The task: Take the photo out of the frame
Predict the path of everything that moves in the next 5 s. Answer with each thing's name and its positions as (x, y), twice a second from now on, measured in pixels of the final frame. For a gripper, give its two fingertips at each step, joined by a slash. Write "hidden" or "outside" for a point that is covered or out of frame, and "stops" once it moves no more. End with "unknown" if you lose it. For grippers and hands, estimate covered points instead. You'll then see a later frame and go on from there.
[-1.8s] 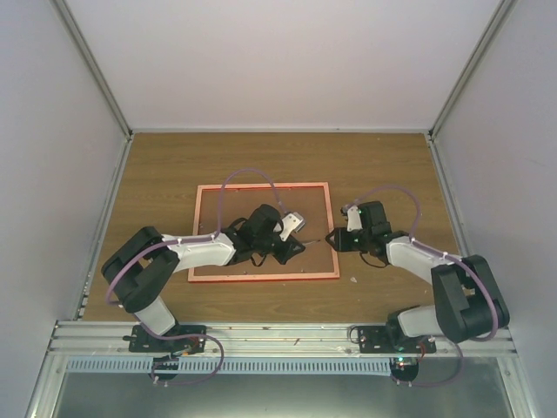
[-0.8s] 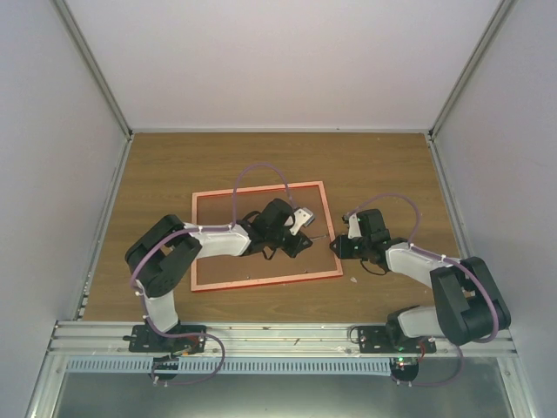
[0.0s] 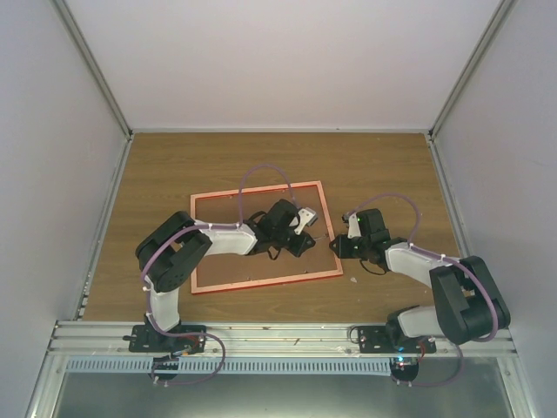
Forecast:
salmon-edged picture frame: (261, 235) (261, 236) (262, 236) (266, 238) (267, 239) (267, 239) (267, 239) (267, 239) (273, 225) (269, 217) (264, 210)
thin screwdriver: (312, 239) (310, 238) (298, 233) (274, 224) (252, 218) (247, 217) (249, 220) (249, 221) (250, 222) (253, 222) (256, 223)
robot's left gripper: (311, 241)/(313, 243) (309, 239)/(312, 240) (300, 237)/(303, 238) (277, 226)/(280, 226) (244, 220)/(247, 220) (245, 221)/(247, 221) (246, 223)/(249, 224) (246, 225)/(249, 225) (247, 225)/(250, 225) (249, 225)/(252, 226) (253, 226)/(256, 227)
robot's right gripper: (331, 246)/(335, 246) (331, 245)/(336, 245) (331, 245)/(336, 245) (336, 247)/(341, 247) (325, 221)/(343, 220) (304, 191)/(321, 181) (300, 194)/(311, 181) (301, 192)/(308, 183) (315, 185)/(322, 179) (329, 190)/(336, 186) (328, 215)/(335, 213)

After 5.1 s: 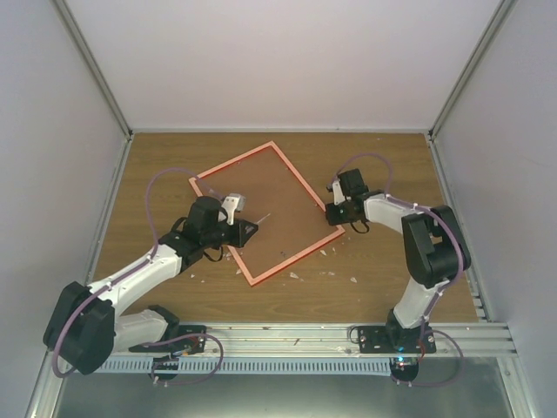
salmon-edged picture frame: (264, 209) (257, 217) (256, 218) (256, 218) (254, 224) (253, 225) (253, 226) (253, 226) (253, 226) (253, 227) (256, 235)
thin screwdriver: (257, 223) (267, 234) (278, 230) (287, 227) (290, 226) (292, 228) (292, 228) (290, 229) (288, 229) (279, 224) (270, 219)
robot's left gripper: (254, 226)/(256, 227) (265, 237)/(268, 238) (277, 234)/(279, 235) (286, 230)/(288, 231) (288, 230)/(290, 231) (291, 230)/(294, 231) (292, 232)/(294, 233) (295, 235)/(297, 237) (291, 239)/(293, 240) (278, 227)/(281, 228) (266, 223)/(268, 223)
robot's right gripper: (327, 218)/(333, 217) (317, 245)/(326, 243) (314, 236)/(324, 234) (315, 232)/(319, 231) (314, 236)/(318, 234) (313, 236)/(317, 235) (313, 236)/(317, 235) (314, 236)/(318, 235) (314, 236)/(318, 235) (314, 238)/(318, 237) (317, 251)/(326, 248)

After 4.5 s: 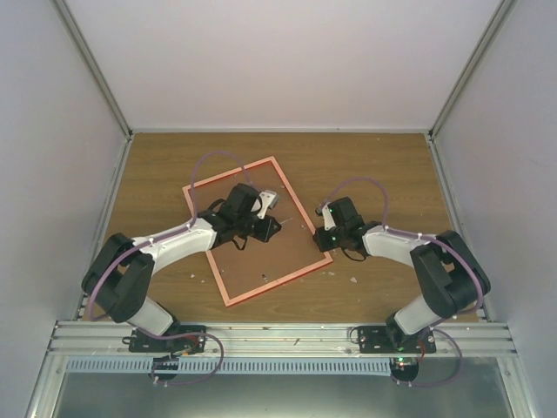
salmon-edged picture frame: (253, 227) (256, 235) (258, 239) (258, 239) (261, 239) (261, 239) (261, 239) (261, 240) (262, 241) (263, 242) (277, 240)
thin screwdriver: (278, 224) (269, 218) (266, 207) (270, 200) (273, 200) (274, 201) (276, 200) (276, 201) (275, 205) (271, 207) (263, 209)
robot's left gripper: (277, 226)/(280, 227) (265, 223)/(268, 223) (265, 209)/(267, 209) (269, 198)/(272, 198) (273, 203)/(275, 204) (274, 204)/(276, 205) (275, 202)/(278, 203) (275, 204)/(278, 204) (275, 207)/(277, 208) (271, 210)/(274, 211) (262, 212)/(264, 213)
robot's right gripper: (314, 238)/(319, 237) (317, 249)/(326, 247) (302, 216)/(311, 213) (298, 214)/(305, 211) (300, 213)/(304, 211) (300, 213)/(304, 211) (300, 213)/(304, 211) (300, 213)/(304, 212) (300, 213)/(304, 212) (302, 215)/(306, 213) (318, 217)/(322, 217)

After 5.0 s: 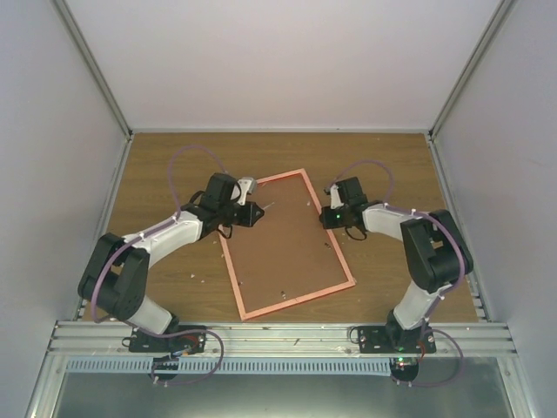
salmon-edged picture frame: (278, 239) (296, 233) (300, 233) (279, 235) (265, 232) (265, 232) (265, 232) (265, 232) (264, 221) (261, 194) (252, 211)
thin screwdriver: (262, 209) (254, 214) (253, 213) (250, 212) (246, 210) (245, 209) (248, 213) (249, 215) (250, 216) (251, 216) (261, 224)
robot's left gripper: (260, 213)/(263, 213) (253, 218)/(255, 218) (251, 217)/(253, 218) (249, 215)/(252, 215) (242, 213)/(245, 213) (243, 213)/(245, 213) (246, 217)/(248, 217) (247, 218)/(249, 218) (247, 219)/(250, 219) (249, 220)/(251, 220) (259, 228)/(261, 228)
robot's right gripper: (321, 218)/(325, 217) (347, 228)/(351, 229) (338, 236)/(354, 241) (313, 252)/(330, 253) (298, 248)/(318, 244) (302, 200)/(322, 192) (307, 185)/(323, 177) (307, 185)/(319, 178) (313, 185)/(319, 181) (326, 191)/(330, 190) (320, 210)/(324, 210)

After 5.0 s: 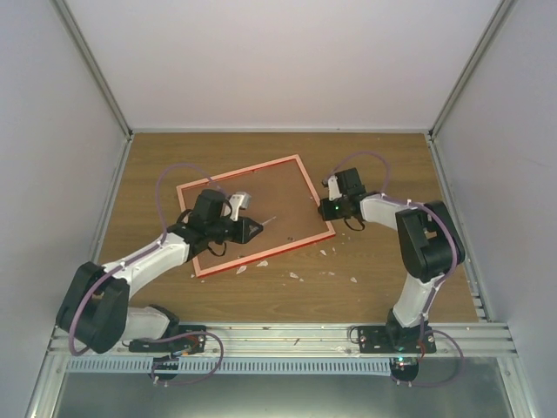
salmon-edged picture frame: (252, 212) (240, 225) stops
thin screwdriver: (261, 225) (275, 213) (283, 210) (286, 210) (287, 209) (288, 210) stops
robot's left gripper: (259, 228)/(262, 228) (273, 217)/(275, 218) (284, 213)/(286, 213) (285, 215)/(287, 215) (286, 213)/(289, 213) (287, 213)/(290, 214) (288, 217)/(291, 218) (284, 219)/(287, 220) (284, 218)/(287, 219) stops
robot's right gripper: (319, 211)/(323, 211) (309, 221)/(313, 220) stops

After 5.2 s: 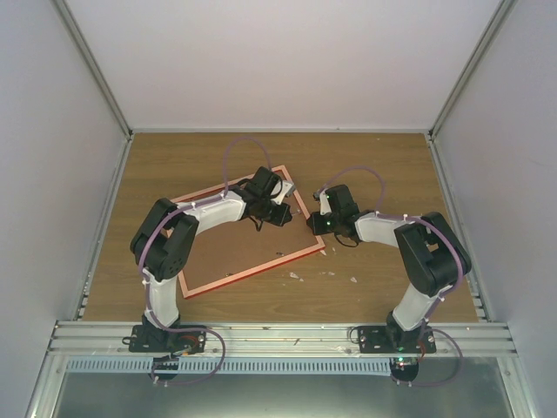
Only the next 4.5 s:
salmon-edged picture frame: (238, 228) (238, 228) (238, 228) (238, 228) (259, 220) (275, 216) (274, 216) (267, 215) (261, 212) (260, 212)
thin screwdriver: (288, 214) (288, 214) (285, 214) (279, 212) (261, 209) (250, 205) (247, 203) (244, 203) (239, 205) (245, 210)
robot's left gripper: (288, 218)/(291, 219) (287, 217)/(290, 218) (284, 217)/(287, 218) (279, 216)/(281, 217) (258, 212)/(261, 213) (247, 207)/(250, 208) (245, 208)/(249, 208) (238, 208)/(242, 208) (236, 208)/(239, 209) (243, 214)/(246, 214)
robot's right gripper: (308, 223)/(312, 222) (308, 223)/(312, 222) (308, 223)/(312, 222) (308, 223)/(312, 222) (325, 226)/(330, 226) (343, 237)/(349, 238) (325, 252)/(341, 252) (295, 267)/(313, 262) (297, 221)/(318, 212) (304, 189)/(322, 182)

